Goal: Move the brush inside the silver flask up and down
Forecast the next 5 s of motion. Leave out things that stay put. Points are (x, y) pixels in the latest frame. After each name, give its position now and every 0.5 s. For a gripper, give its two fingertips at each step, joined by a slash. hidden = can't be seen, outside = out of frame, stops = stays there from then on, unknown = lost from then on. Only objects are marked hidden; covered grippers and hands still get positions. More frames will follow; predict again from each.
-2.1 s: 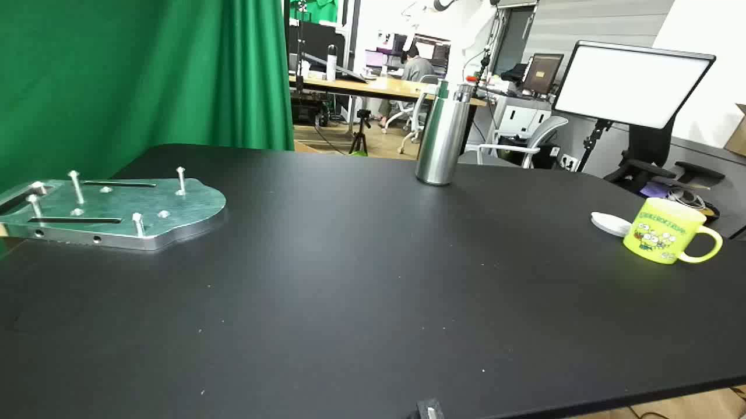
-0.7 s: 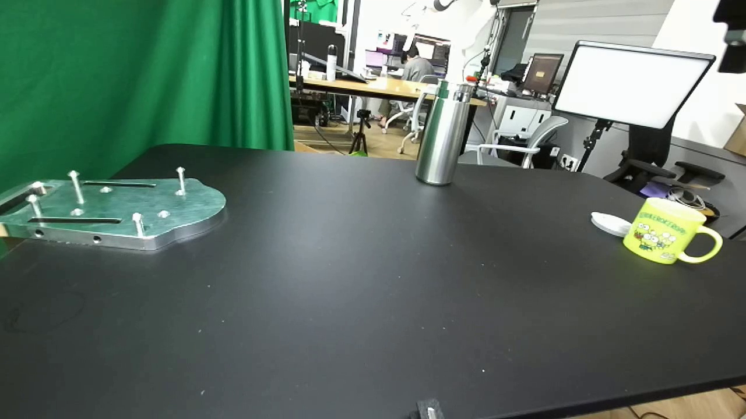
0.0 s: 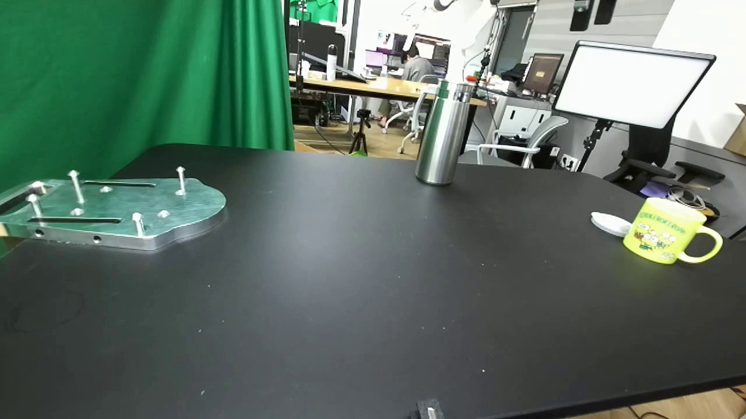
white bottle brush: (448, 105) (448, 105) (448, 105) (448, 105) (448, 105) (448, 105) (448, 105) (448, 101) (455, 80) (470, 59) (477, 62)
gripper: (599, 25)/(578, 32) (583, 24)/(564, 29) (554, 27)/(540, 32) (492, 27)/(485, 34) (471, 37)/(468, 41) (467, 52)/(462, 55) (465, 57)/(461, 60) (461, 69)/(460, 70) (474, 41)/(473, 41) outside (509, 30)/(508, 29)

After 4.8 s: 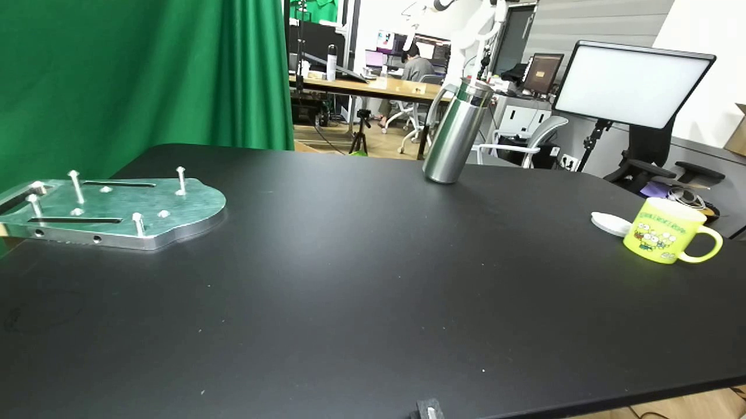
silver flask: (457, 130) (461, 131) (466, 132) (475, 132) (484, 133) (483, 134) stops
white bottle brush: (479, 57) (474, 69) (476, 78) (488, 80) (498, 86) (495, 92) (489, 85) (489, 69) (491, 72) (487, 95) (489, 95)
gripper: (512, 5)/(511, 4) (501, 45)/(500, 45) (495, 45)/(493, 44) (515, 38)/(513, 38) (530, 44)/(528, 44) (520, 53)/(518, 53) (510, 57)/(508, 57) (516, 23)/(514, 23) (522, 28)/(520, 28) (508, 70)/(506, 70) (507, 76)/(505, 76)

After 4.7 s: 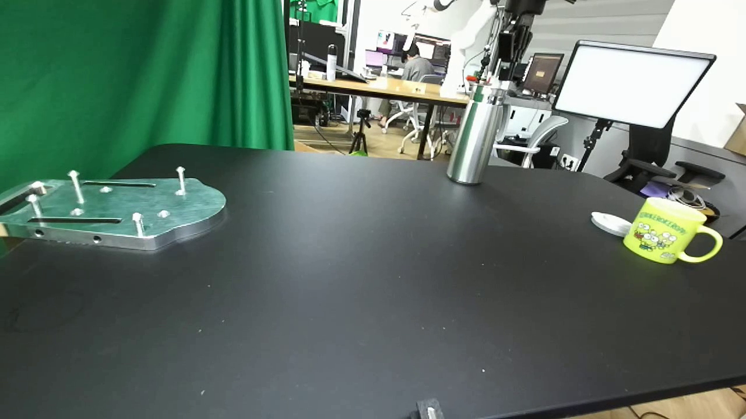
white bottle brush: (485, 107) (492, 84) (497, 72) (495, 92) (493, 98) (499, 73) (499, 73) (488, 107) stops
gripper: (506, 81)/(504, 82) (513, 59)/(511, 60) (531, 24)/(529, 24) (520, 69)/(517, 69) (516, 68)/(514, 68) (540, 4)/(538, 4) (527, 38)/(525, 38) (510, 83)/(508, 83) (521, 50)/(520, 50) (531, 26)/(530, 26) (512, 83)/(511, 84)

